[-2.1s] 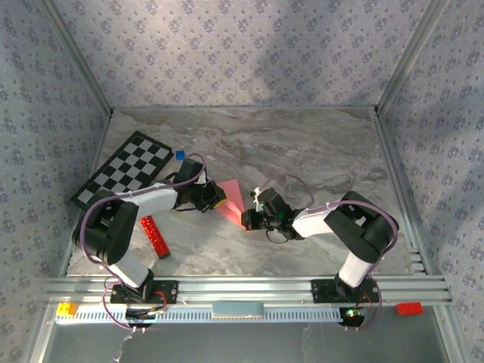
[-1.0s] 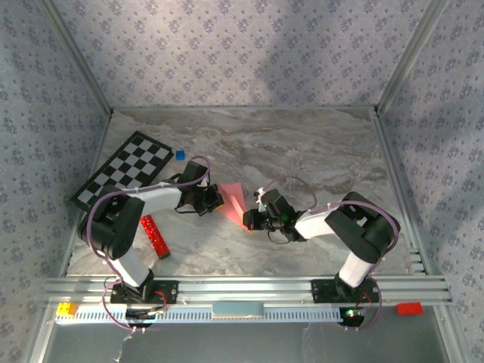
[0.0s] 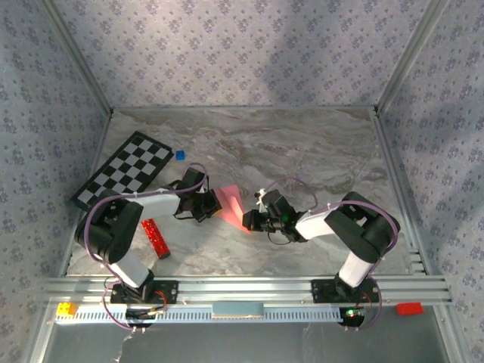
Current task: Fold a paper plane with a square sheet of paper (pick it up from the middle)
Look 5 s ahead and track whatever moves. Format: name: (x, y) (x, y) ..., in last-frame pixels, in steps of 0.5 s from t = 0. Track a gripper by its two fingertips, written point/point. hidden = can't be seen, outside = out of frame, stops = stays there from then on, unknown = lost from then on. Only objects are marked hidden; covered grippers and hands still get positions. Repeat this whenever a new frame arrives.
robot's left gripper: (220, 210)/(220, 210) (218, 211)/(218, 211) (226, 201)/(226, 201) (234, 203)/(234, 203) stops

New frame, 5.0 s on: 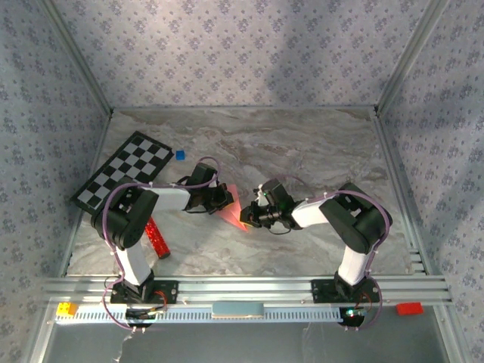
robot's right gripper: (239, 220)/(240, 221) (239, 221)/(242, 222) (243, 222)/(245, 223) (244, 222)/(246, 223) (244, 223)/(247, 223) (247, 226)/(249, 226) (248, 221)/(252, 222) (237, 216)/(237, 216) (239, 222)/(240, 222) (245, 230)/(245, 230) (248, 232)/(249, 232)

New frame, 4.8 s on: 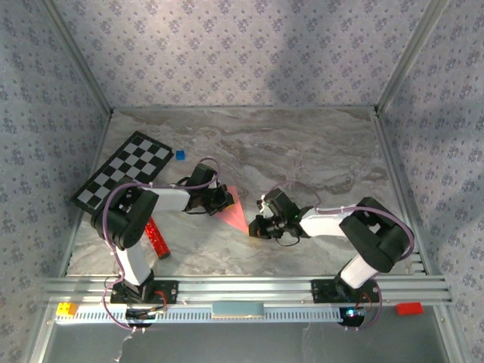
robot's left gripper: (233, 204)/(233, 204) (232, 203)/(232, 203) (232, 203)/(232, 203) (234, 199)/(234, 199) (235, 208)/(235, 208) (235, 208)/(235, 208) (227, 202)/(227, 202) (220, 194)/(220, 194) (210, 184)/(210, 184) (218, 178)/(219, 178) (225, 198)/(225, 198)
robot's right gripper: (249, 234)/(249, 234) (236, 215)/(236, 215) (240, 216)/(240, 216) (240, 216)/(240, 216) (241, 216)/(241, 216) (237, 215)/(237, 215) stops

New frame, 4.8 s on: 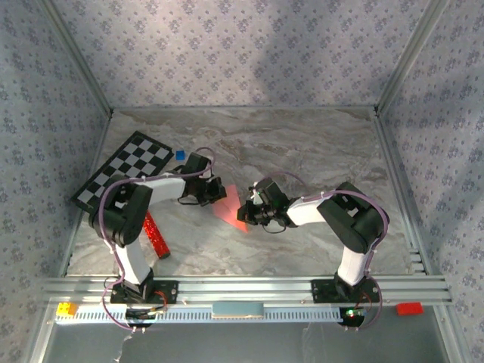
robot's left gripper: (225, 197)/(226, 197) (225, 197)/(225, 197) (222, 193)/(222, 193) (213, 179)/(213, 179) (229, 197)/(229, 197) stops
robot's right gripper: (237, 218)/(237, 218) (237, 219)/(238, 219) (238, 219)/(238, 219) (239, 221)/(239, 221) (240, 221)/(241, 221) (234, 211)/(234, 211) (240, 220)/(240, 220) (246, 227)/(246, 227) (253, 231)/(253, 231) (252, 225)/(257, 227) (253, 225)/(259, 228)

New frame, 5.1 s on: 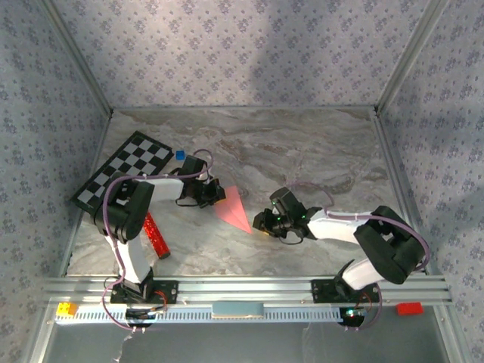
pink folded paper: (231, 207) (231, 207) (231, 207) (231, 207) (231, 207) (231, 207) (235, 206) (276, 179) (271, 191) (256, 209) (256, 209)
robot's left gripper: (225, 199)/(225, 199) (225, 199)/(225, 199) (225, 199)/(225, 199) (225, 199)/(225, 199) (225, 199)/(225, 199) (225, 199)/(225, 199) (223, 198)/(229, 194) (206, 179)/(216, 175) (172, 190)/(180, 184) (170, 193)/(178, 187) (197, 197)/(200, 195)
robot's right gripper: (254, 225)/(259, 228) (252, 223)/(259, 228) (249, 226)/(255, 229) (247, 228)/(252, 232) (244, 224)/(249, 227) (244, 221)/(246, 223) (247, 220)/(247, 221) (283, 199)/(283, 199) (287, 208)/(288, 208) (247, 221)/(259, 215) (262, 213)/(264, 214)

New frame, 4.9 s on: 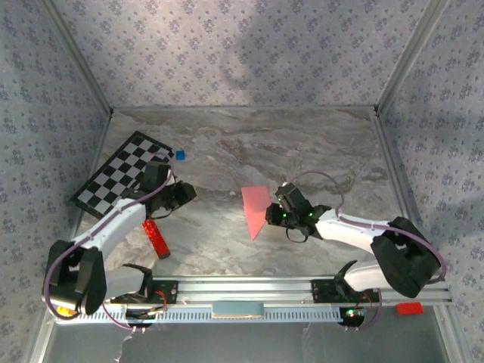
pink folded paper: (256, 209) (253, 211) (249, 213) (245, 216) stops
robot's left gripper: (191, 196)/(195, 194) (212, 195)/(214, 194) (233, 195)/(233, 194) (236, 205)/(236, 205) stops
robot's right gripper: (267, 214)/(270, 215) (248, 219)/(248, 219) (239, 222)/(239, 222) (242, 211)/(245, 213) (256, 213)/(261, 216) (258, 215)/(264, 219) (253, 222)/(258, 226) (251, 220)/(256, 225) (252, 212)/(258, 217) (256, 199)/(263, 204) (253, 204)/(259, 208)

